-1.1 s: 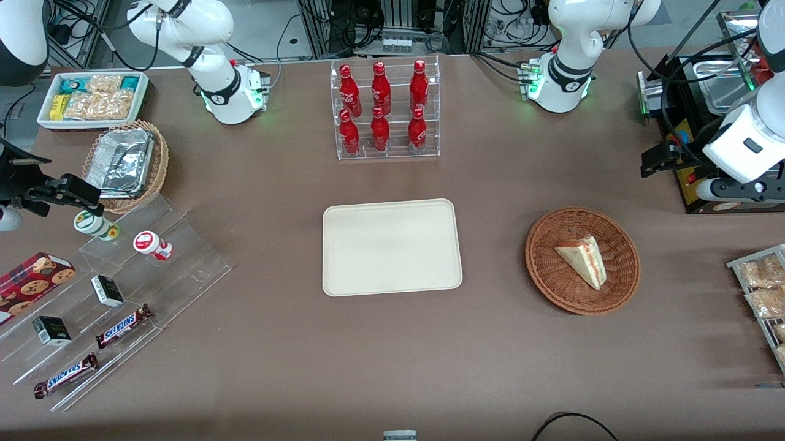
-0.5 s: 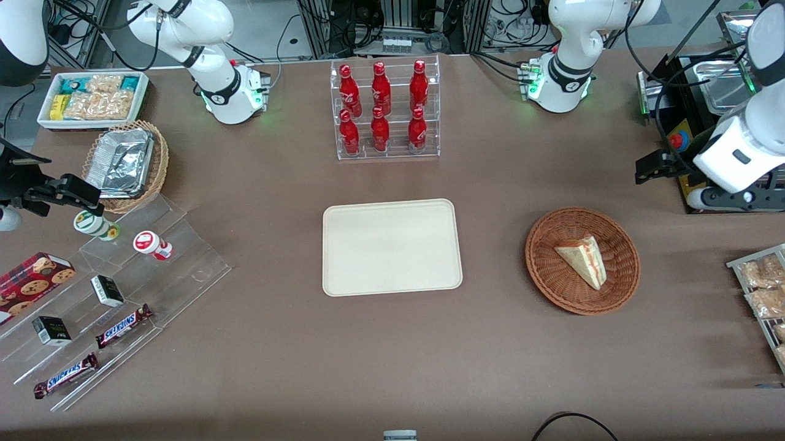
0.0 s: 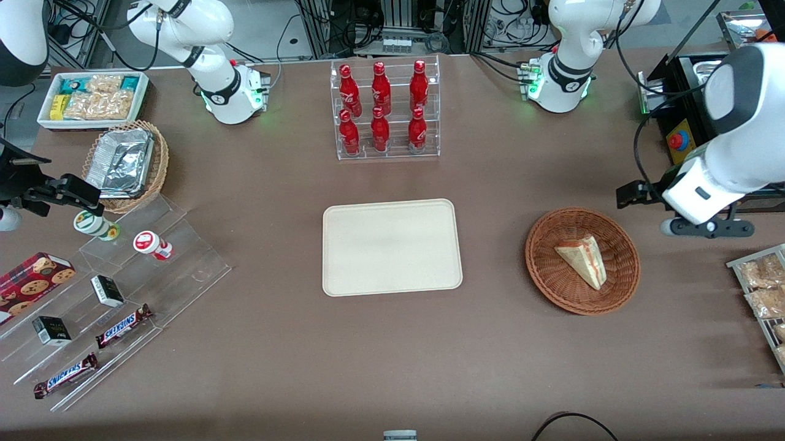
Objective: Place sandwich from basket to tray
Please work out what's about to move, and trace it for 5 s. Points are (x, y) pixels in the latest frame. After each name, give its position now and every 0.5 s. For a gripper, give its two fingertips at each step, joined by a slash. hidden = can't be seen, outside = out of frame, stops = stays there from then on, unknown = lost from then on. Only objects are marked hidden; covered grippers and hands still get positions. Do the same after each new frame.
triangular sandwich: (584, 261) (584, 261) (584, 261) (584, 261) (584, 261) (584, 261) (584, 261) (584, 261) (584, 262) (581, 262) (568, 257)
gripper: (620, 204)/(664, 205) (602, 226)/(641, 226) (590, 241)/(626, 239) (586, 252)/(619, 239) (578, 261)/(605, 243) (574, 258)/(600, 239) (570, 258)/(595, 239) (568, 261)/(592, 241) (571, 257)/(585, 246) (575, 253)/(581, 249) (572, 246)/(577, 243)

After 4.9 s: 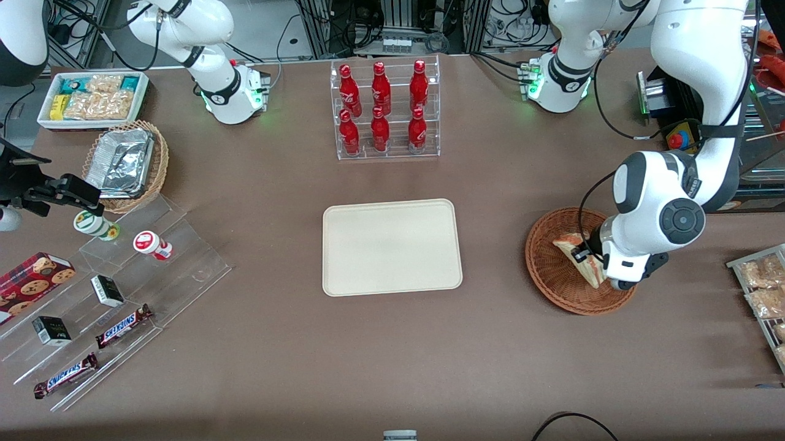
triangular sandwich: (581, 258) (528, 251) (470, 252) (418, 254) (402, 255) stops
gripper: (578, 248)/(582, 245) (529, 238)/(534, 236) (468, 233)/(473, 232) (412, 238)/(418, 237) (399, 241)/(404, 240) (395, 238)/(401, 238) (395, 238)/(402, 237) (383, 240)/(412, 235) (381, 239)/(414, 233) (395, 230)/(432, 226) (465, 229)/(506, 226)

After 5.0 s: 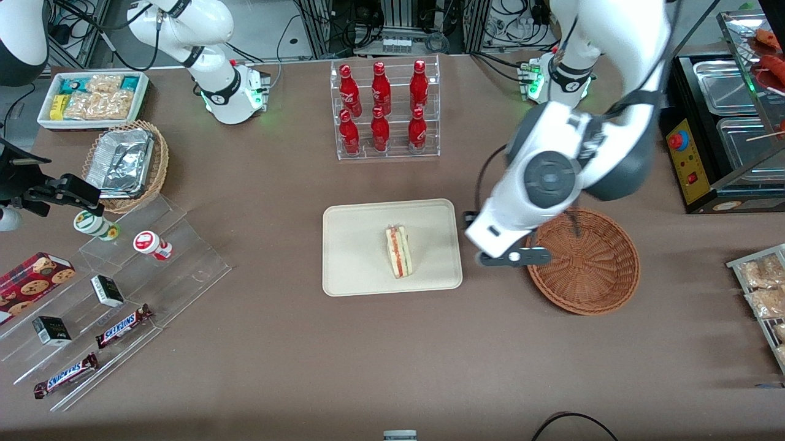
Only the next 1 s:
gripper: (469, 228)/(509, 226) (570, 208)/(614, 211) (609, 186)/(655, 187)

